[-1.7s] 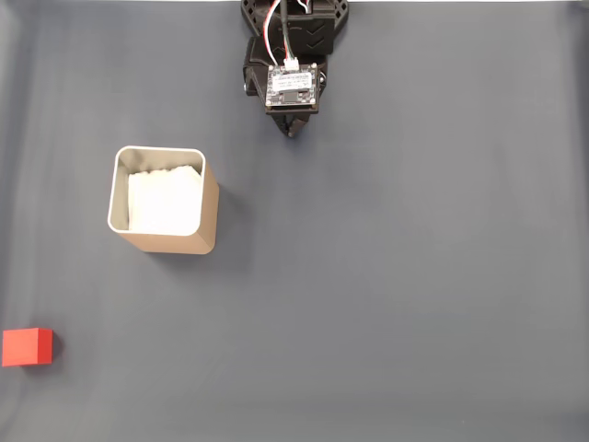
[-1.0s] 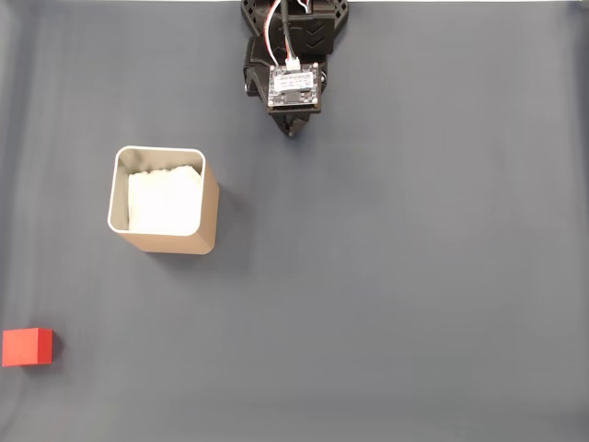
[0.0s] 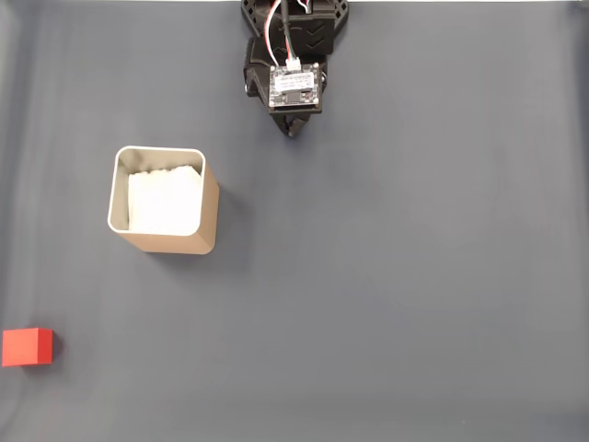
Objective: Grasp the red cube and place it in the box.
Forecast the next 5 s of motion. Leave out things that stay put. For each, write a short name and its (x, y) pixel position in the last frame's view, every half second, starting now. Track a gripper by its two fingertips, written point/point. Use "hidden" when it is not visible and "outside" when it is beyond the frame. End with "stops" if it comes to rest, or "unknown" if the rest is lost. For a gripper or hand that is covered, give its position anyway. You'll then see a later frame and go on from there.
black robot gripper: (288, 136)/(293, 136) (291, 158)/(297, 158) (294, 180)/(302, 180) (220, 192)/(228, 194) (112, 202)/(118, 209) (73, 235)/(82, 248) (57, 261)/(78, 290) (40, 280)/(73, 328) (37, 303)/(82, 355) (24, 319)/(74, 372) (13, 318)/(54, 371)

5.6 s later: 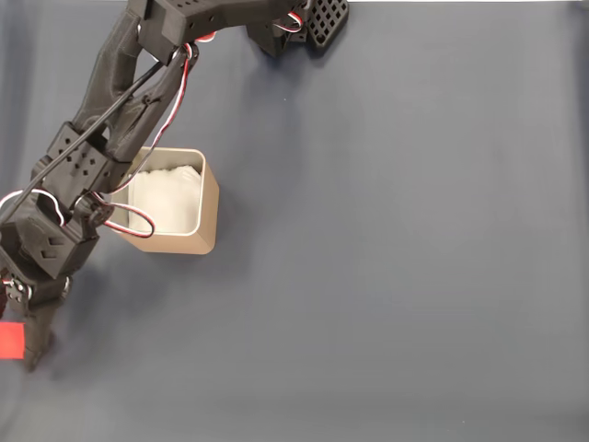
red cube: (9, 340) (11, 333) (14, 328) (36, 303) (54, 275) (60, 240) (99, 198) (130, 180) (147, 174) (153, 178) (161, 192)
black robot gripper: (0, 317)/(30, 369) (0, 315)/(15, 361) (1, 311)/(7, 354) (18, 289)/(34, 330) (32, 263)/(57, 302) (36, 227)/(66, 270) (75, 188)/(109, 228) (108, 171)/(142, 210) (126, 166)/(160, 203) (131, 169)/(168, 204) (132, 172)/(193, 209)

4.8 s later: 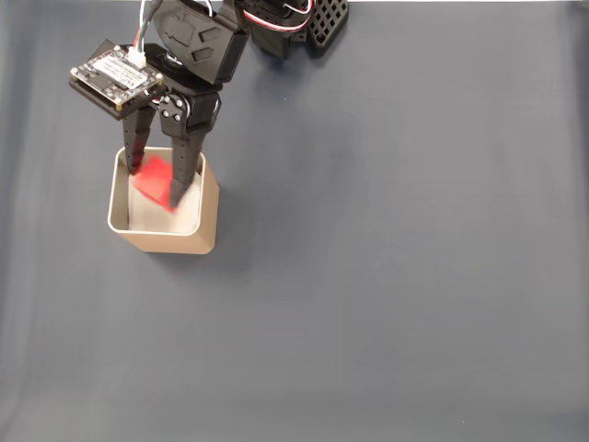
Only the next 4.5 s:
red cube: (157, 183) (168, 206) stops
black robot gripper: (133, 172)/(173, 206) (132, 172)/(223, 213) (138, 175)/(218, 211) (177, 191)/(203, 208) (270, 205)/(278, 206) (296, 190)/(304, 190) (291, 170)/(298, 170) (286, 150)/(292, 151) (288, 139)/(293, 140) (290, 136)/(295, 137)

